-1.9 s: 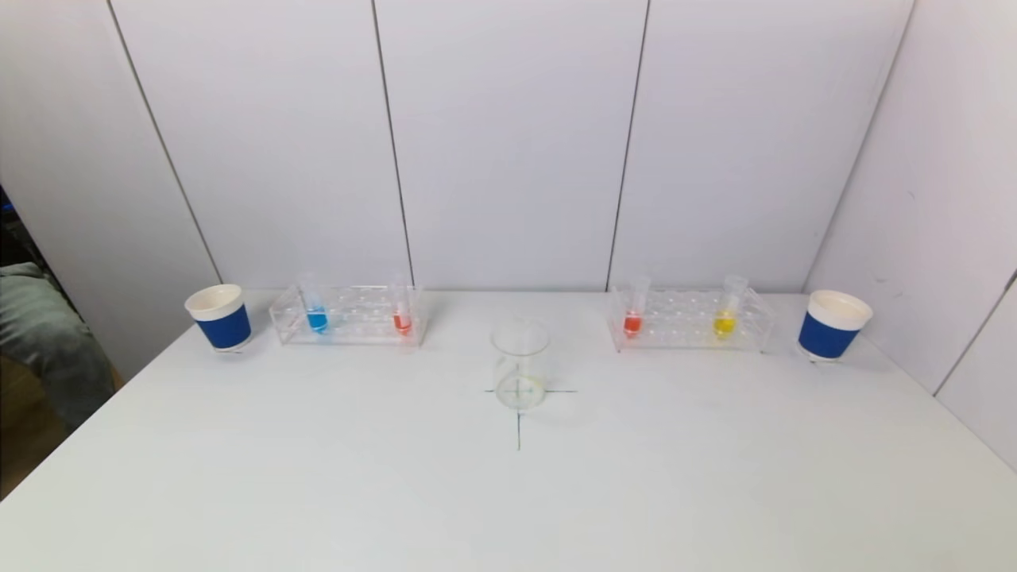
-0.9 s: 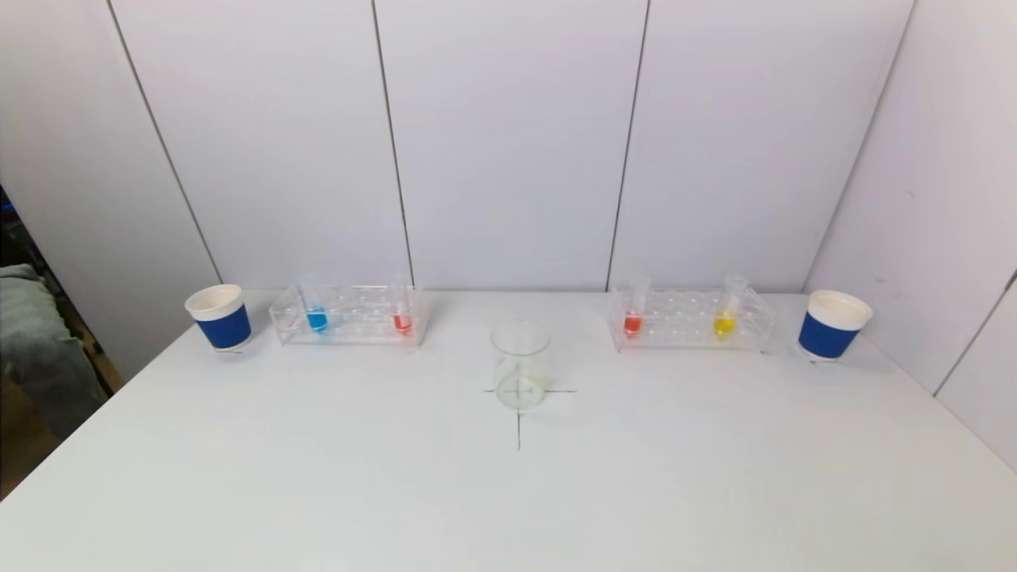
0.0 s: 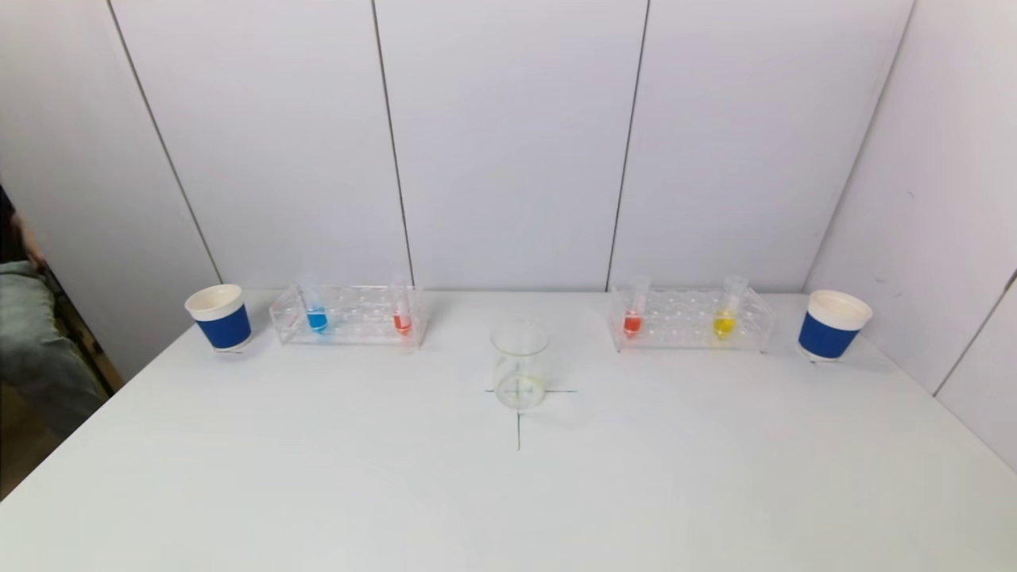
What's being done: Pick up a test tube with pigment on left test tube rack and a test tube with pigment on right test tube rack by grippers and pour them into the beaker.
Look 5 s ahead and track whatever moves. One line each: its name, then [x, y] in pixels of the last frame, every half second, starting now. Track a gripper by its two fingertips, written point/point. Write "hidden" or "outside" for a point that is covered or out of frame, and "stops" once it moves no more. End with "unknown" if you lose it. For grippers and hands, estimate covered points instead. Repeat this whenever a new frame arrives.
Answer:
robot's right gripper: outside outside [927, 300]/outside [822, 293]/[910, 300] [758, 306]/[830, 312] [729, 316]/[794, 322] [720, 312]/[782, 317] [717, 307]/[778, 312] [714, 301]/[774, 306] [712, 297]/[772, 302] [709, 291]/[769, 295]

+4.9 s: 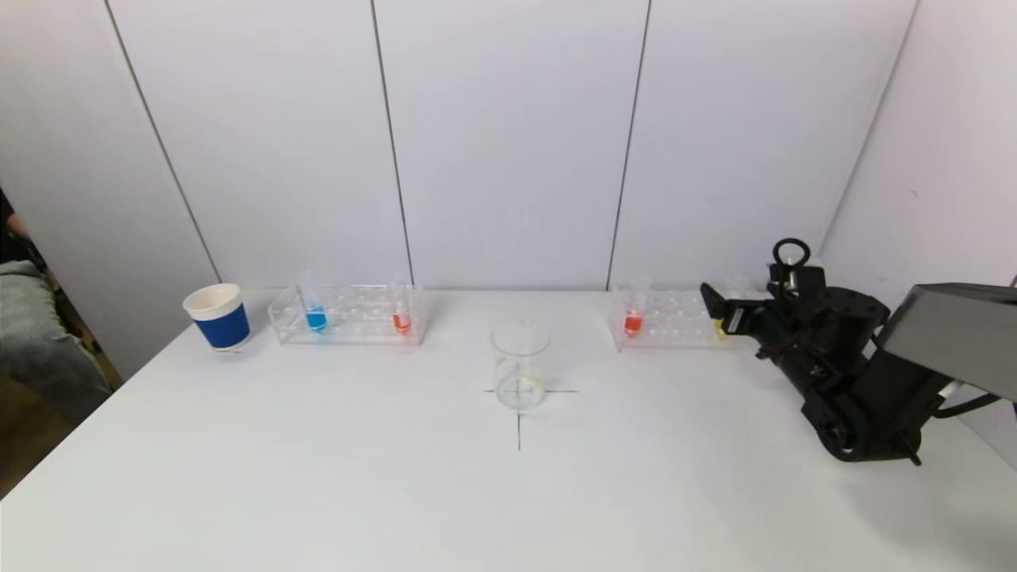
test tube with yellow pigment: [731, 308] [731, 308] [731, 308] [731, 308] [731, 308] [731, 308] [732, 304] [740, 291] [755, 261] [759, 215] [739, 155]
robot's right gripper: [710, 292]/[769, 296] [708, 287]/[767, 291] [707, 289]/[766, 293] [707, 290]/[765, 294] [717, 291]/[755, 294] [728, 292]/[743, 293] [729, 292]/[743, 293] [737, 279]/[752, 280] [752, 246]/[768, 247] [760, 199]/[777, 200] [736, 137]/[753, 136]

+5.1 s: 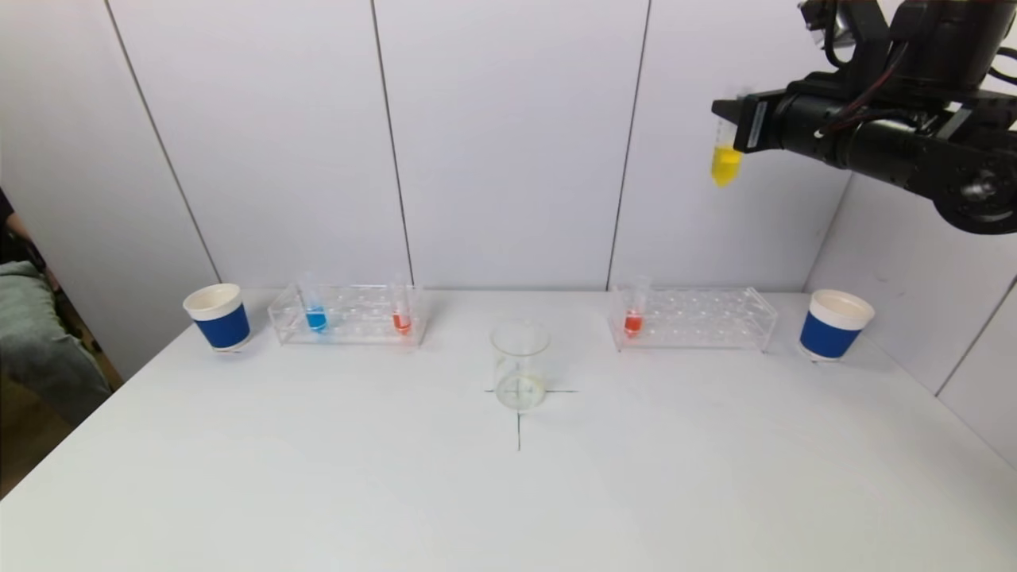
test tube with yellow pigment: [731, 137] [647, 129] [596, 164] [563, 189] [537, 210] [531, 232] [532, 246] [537, 251] [541, 258] [545, 269] [545, 278]
robot's right gripper: [724, 116]/[741, 114] [636, 103]/[652, 97] [580, 147]/[593, 135] [545, 186]/[554, 169] [520, 208]/[527, 189] [516, 242]/[520, 224] [518, 253]/[522, 235] [524, 261]/[527, 244] [525, 272]/[527, 256] [528, 284]/[530, 268] [531, 293]/[531, 277]

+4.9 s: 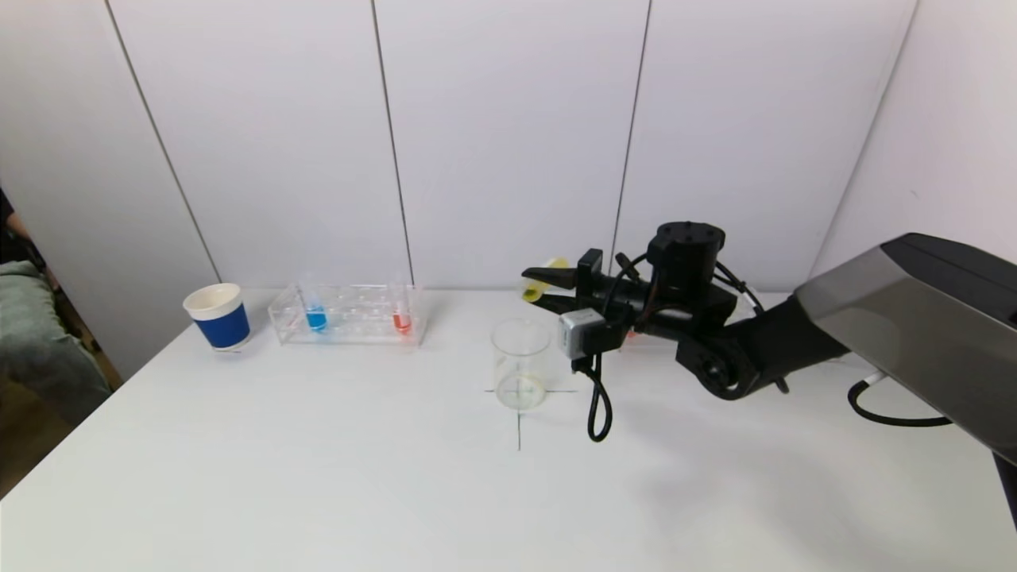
test tube with yellow pigment: [545, 278] [547, 280] [548, 278] [550, 277] [546, 275] [544, 274] [540, 262] [562, 232] [609, 195] [710, 172] [824, 177]
robot's right gripper: [531, 292]/[531, 277] [533, 295]/[533, 280] [537, 292]/[536, 277] [540, 291]/[538, 276] [535, 292]/[532, 278] [535, 293]/[531, 280] [528, 289]/[526, 274] [547, 224]/[555, 208] [594, 179]/[609, 168] [701, 153]/[719, 150] [838, 150]/[858, 152]

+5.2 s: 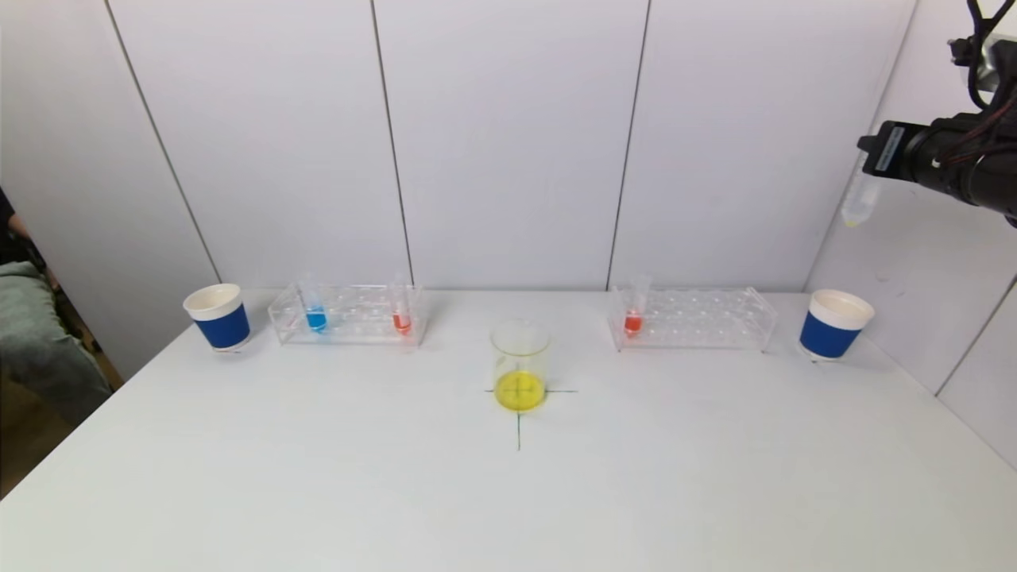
test tube with yellow pigment: [868, 181] [871, 204] [874, 227] [865, 253] [853, 276] [849, 292] [847, 300] [847, 300] [846, 309] [845, 319] [845, 319]
robot's right gripper: [866, 153]/[886, 156] [897, 182]/[918, 186] [876, 205]/[894, 209] [856, 236]/[873, 239] [847, 258]/[864, 261] [843, 274]/[860, 277] [842, 278]/[858, 281] [842, 278]/[858, 281] [836, 273]/[866, 279] [818, 269]/[885, 282] [813, 237]/[885, 249]

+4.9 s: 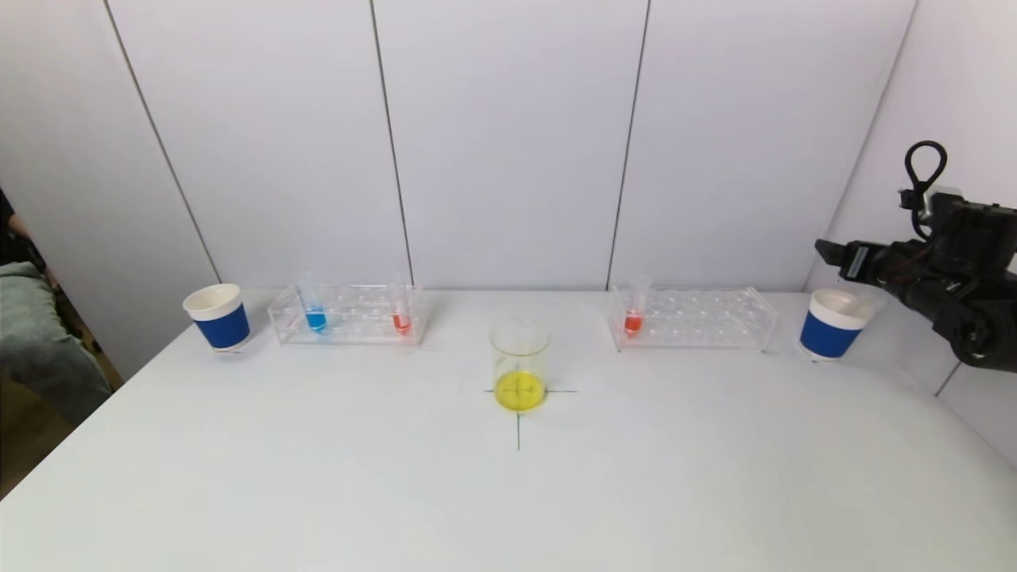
robot's left gripper: outside outside outside outside outside outside outside outside outside outside/[120, 302] [169, 262]/[261, 270]
robot's right gripper: [818, 248]/[888, 261] [801, 224]/[880, 233] [884, 258]/[983, 271] [998, 376]/outside outside outside stops

